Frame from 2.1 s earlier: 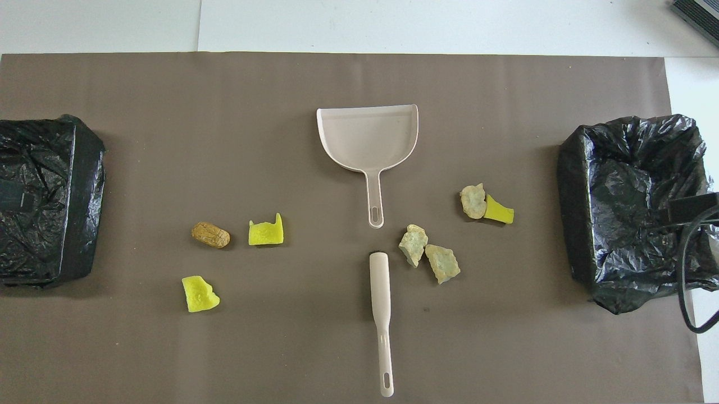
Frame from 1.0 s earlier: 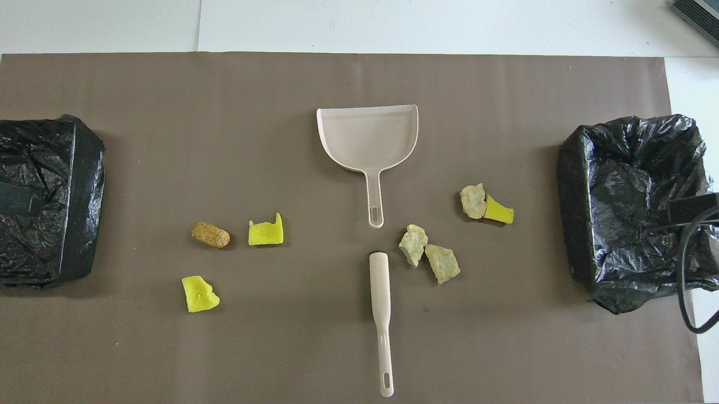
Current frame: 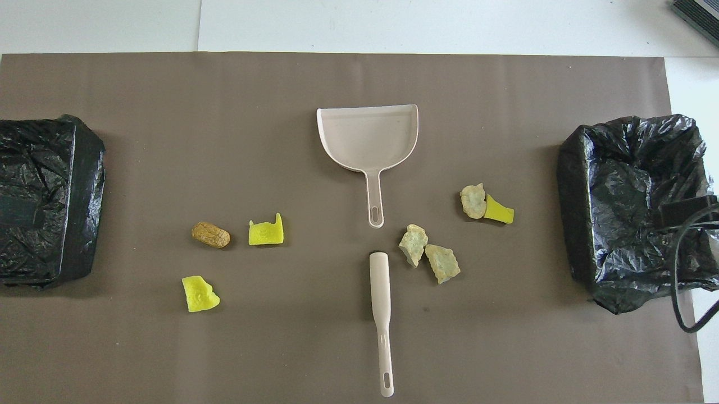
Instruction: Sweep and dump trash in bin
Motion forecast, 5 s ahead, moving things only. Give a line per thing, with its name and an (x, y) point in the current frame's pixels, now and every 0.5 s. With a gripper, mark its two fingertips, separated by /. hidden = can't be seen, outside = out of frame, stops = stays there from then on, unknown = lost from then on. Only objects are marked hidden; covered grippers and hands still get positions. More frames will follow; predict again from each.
beige hand brush: (382, 320) (382, 320) (382, 320) (382, 320) (382, 320) (382, 320) (381, 320) (368, 315) (348, 307) (285, 309) (207, 317)
robot's left gripper: (84, 238)/(14, 230) (227, 264)/(168, 255) (329, 309)/(277, 300) (385, 327)/(340, 322) (407, 358)/(363, 354) (404, 355)/(362, 353) (387, 347)/(373, 347) (371, 339)/(359, 341) (352, 327)/(340, 329) (277, 331)/(264, 336) (204, 346)/(191, 354)
robot's right gripper: outside/(654, 221) outside/(654, 221) outside/(654, 221) outside/(654, 221) outside/(654, 221) outside/(654, 221) outside/(654, 221) (718, 222)/(651, 223) (580, 176)/(523, 178) (476, 165)/(429, 164) (414, 186)/(372, 185)

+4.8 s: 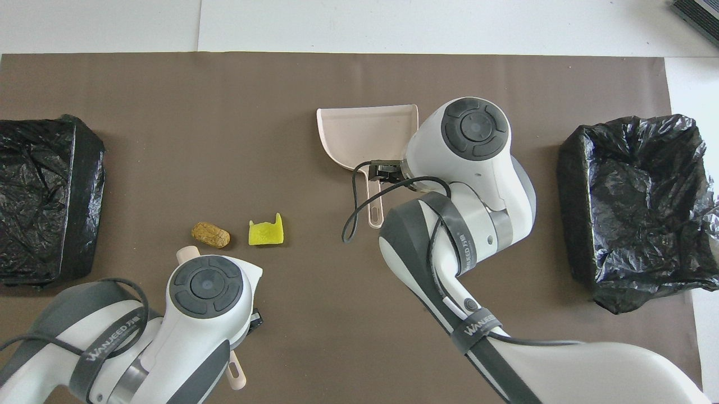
beige dustpan: (368, 150) (368, 150) (368, 150) (372, 146) (359, 167) (353, 218) (340, 224) (340, 222) (340, 221) (343, 218) (362, 198)
beige hand brush: (210, 315) (204, 319) (198, 323) (207, 302) (208, 285) (216, 284) (225, 274) (262, 267) (302, 271) (284, 273) (261, 261)
brown nugget: (210, 235) (210, 235) (210, 235) (210, 235) (228, 224) (244, 222) (258, 211) (298, 196) (313, 186) (316, 184) (338, 159)
yellow sponge scrap with pointed corners: (266, 231) (266, 231) (266, 231) (266, 231) (266, 231) (275, 233) (280, 235) (309, 230) (350, 225) (342, 222) (358, 201)
squarish yellow sponge scrap: hidden hidden (206, 285) (218, 267) (231, 255) (243, 252) (254, 244) (291, 240) (333, 239) (326, 236) (339, 214)
robot's left gripper: (230, 338)/(217, 345) (195, 355)/(183, 364) (222, 340)/(212, 349) (229, 310)/(218, 317) (220, 308)/(208, 311) (226, 308)/(214, 310) (233, 298)/(222, 298) (272, 294)/(260, 292) (306, 297)/(294, 295) (286, 302)/(274, 301) (268, 287)/(255, 287)
robot's right gripper: (429, 181)/(384, 178) (405, 192)/(363, 193) (394, 197)/(365, 200) (391, 182)/(378, 186) (417, 201)/(407, 213) (417, 222)/(414, 236) (399, 227)/(397, 240) (399, 227)/(397, 240) (400, 227)/(397, 240) (401, 228)/(397, 241) (427, 212)/(421, 226)

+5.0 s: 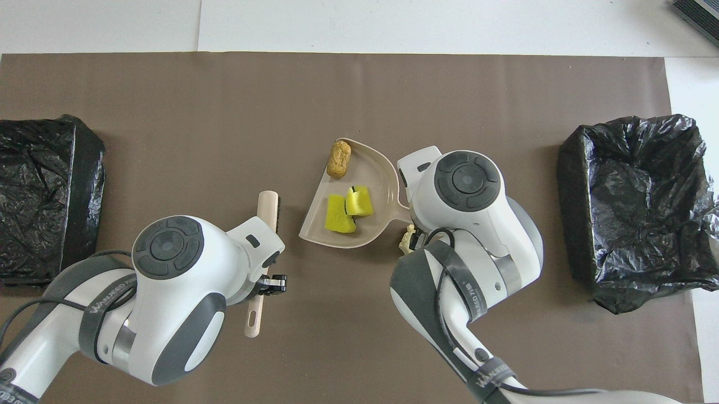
beige dustpan: (362, 198) (455, 137) (605, 155) (677, 203) (698, 223) (699, 219) (676, 191) (584, 155) (493, 130) (399, 120) (340, 132)
beige hand brush: (261, 261) (293, 282) (327, 344) (335, 356) stops
brown nugget: (338, 159) (439, 90) (576, 112) (628, 168) (628, 206) (623, 214) (622, 214) (622, 214) hidden (622, 214) (622, 214)
yellow sponge scrap with pointed corners: (358, 201) (447, 143) (592, 162) (677, 209) (669, 231) (655, 239) (640, 240) (608, 235) hidden (608, 235) (608, 235)
squarish yellow sponge scrap: (339, 214) (420, 156) (564, 181) (649, 229) (649, 250) (647, 251) (649, 250) hidden (649, 250) stops
robot's left gripper: (268, 287)/(255, 287) (304, 309)/(292, 311) (339, 373)/(327, 374) (346, 387)/(335, 388) (347, 385)/(334, 386) (345, 361)/(308, 363) (312, 294)/(263, 288) (208, 225)/(146, 214) (111, 195)/(39, 190) (77, 175)/(5, 171) (58, 186)/outside
robot's right gripper: (427, 212)/(421, 226) (530, 172)/(521, 186) (686, 183)/(677, 198) outside outside outside outside (691, 172)/(682, 191) (543, 184)/(527, 194) (391, 176)/(375, 176) (332, 193)/(317, 191)

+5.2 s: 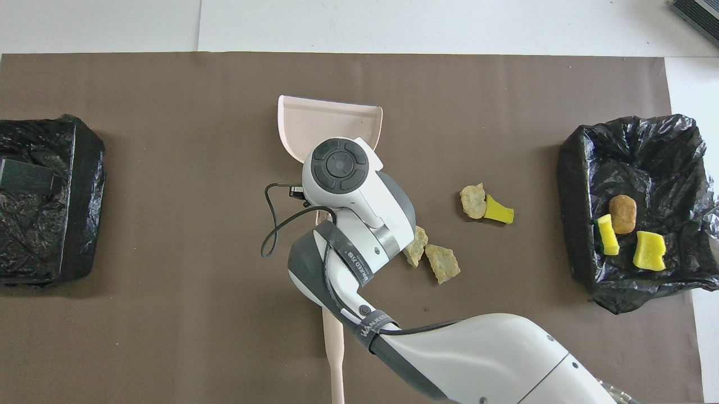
beige dustpan: (327, 141) (326, 151) (326, 154) (326, 154) (326, 154) (326, 154) (326, 154) (326, 154) (329, 152) (330, 152) (323, 183)
beige hand brush: (335, 356) (335, 356) (335, 356) (335, 356) (335, 356) (335, 356) (361, 334) (423, 281) (486, 234) (527, 221) (514, 233)
robot's left gripper: (55, 183)/outside (51, 183)/outside (73, 175)/(3, 165) (195, 154)/(138, 136) (291, 177)/(245, 163) (342, 201)/(300, 192) (343, 201)/(303, 196) (340, 203)/(307, 201) (330, 202)/(317, 201) (307, 212)/(294, 204) (271, 222)/(262, 210)
robot's right gripper: (331, 199)/(317, 198) (343, 214)/(307, 212) (360, 292)/(312, 292) (368, 384)/(323, 388) (365, 382)/(321, 384) (348, 385)/(327, 387) (372, 359)/(360, 361) (431, 308)/(419, 309) (501, 256)/(489, 259) (550, 238)/(538, 242) (539, 251)/(528, 255)

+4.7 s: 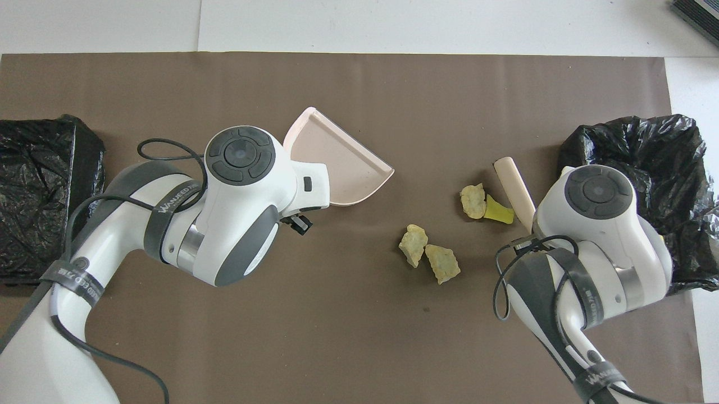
beige dustpan: (327, 167) (320, 194) (318, 205) (309, 213) (317, 236) (320, 240) (318, 244) (310, 239) (304, 230) (302, 228) (292, 226)
beige hand brush: (529, 222) (502, 241) (446, 253) (483, 251) (491, 284) (482, 287) (379, 279) (419, 239) (433, 213) (384, 221) (379, 247)
bread piece with striped crust: (473, 201) (461, 205) (400, 217) (412, 224) (412, 223) (413, 223) (368, 205) (365, 183) (365, 183) (347, 194) (312, 205)
wedge-shaped yellow sponge scrap: (498, 210) (480, 220) (419, 233) (437, 235) (442, 236) (442, 236) (353, 235) (328, 224) (318, 213) (315, 212) (287, 222)
small pale bread chunk: (413, 244) (413, 244) (395, 255) (392, 257) (392, 257) (392, 257) (344, 255) (329, 244) (325, 232) (321, 230) (301, 238)
large pale bread chunk: (443, 264) (443, 264) (425, 273) (423, 273) (424, 273) (424, 273) (347, 282) (328, 275) (330, 261) (330, 258) (318, 257)
robot's left gripper: (287, 217)/(276, 207) (267, 228)/(261, 216) (261, 232)/(256, 218) (247, 229)/(246, 214) (256, 246)/(256, 231) (258, 254)/(258, 240) (256, 256)/(255, 242) (247, 252)/(246, 238) (245, 257)/(241, 244) (244, 260)/(239, 246) (239, 259)/(233, 246)
robot's right gripper: (547, 241)/(535, 245) (513, 263)/(502, 266) (452, 280)/(441, 283) (500, 272)/(487, 273) (510, 317)/(497, 318) (428, 312)/(417, 312) (369, 293)/(358, 291) (429, 268)/(417, 269) (447, 229)/(437, 234) (394, 241)/(384, 246) (367, 275)/(357, 279)

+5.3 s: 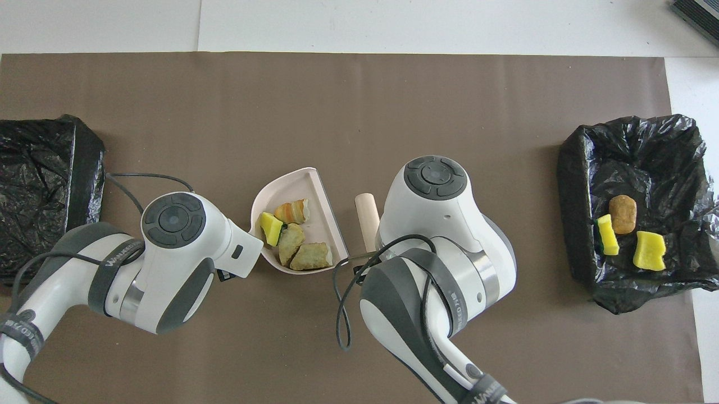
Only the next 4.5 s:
beige dustpan: (286, 224) (219, 193) (62, 172) (7, 202) (3, 229) (3, 236) hidden hidden (47, 165) (100, 148)
beige hand brush: (376, 261) (393, 322) (367, 339) stops
bread piece with striped crust: (292, 211) (227, 180) (72, 157) hidden hidden hidden (2, 212) stops
wedge-shaped yellow sponge scrap: (271, 228) (199, 195) (43, 182) hidden hidden hidden hidden hidden hidden hidden
small pale bread chunk: (290, 242) (219, 212) (69, 196) hidden hidden hidden hidden (1, 237) stops
large pale bread chunk: (311, 257) (240, 230) (101, 209) (2, 213) (0, 239) (1, 245) (10, 254) stops
robot's left gripper: (227, 253)/(223, 240) (132, 216)/(129, 201) outside outside outside outside outside outside outside (34, 201)/(21, 187)
robot's right gripper: (394, 288)/(382, 290) (401, 356)/(389, 355) (376, 368)/(364, 369) (382, 369)/(368, 369) (411, 321)/(364, 322) (466, 257)/(413, 254) (538, 230)/(482, 222) (637, 217)/(572, 204) outside/(686, 204) (703, 234)/(637, 226)

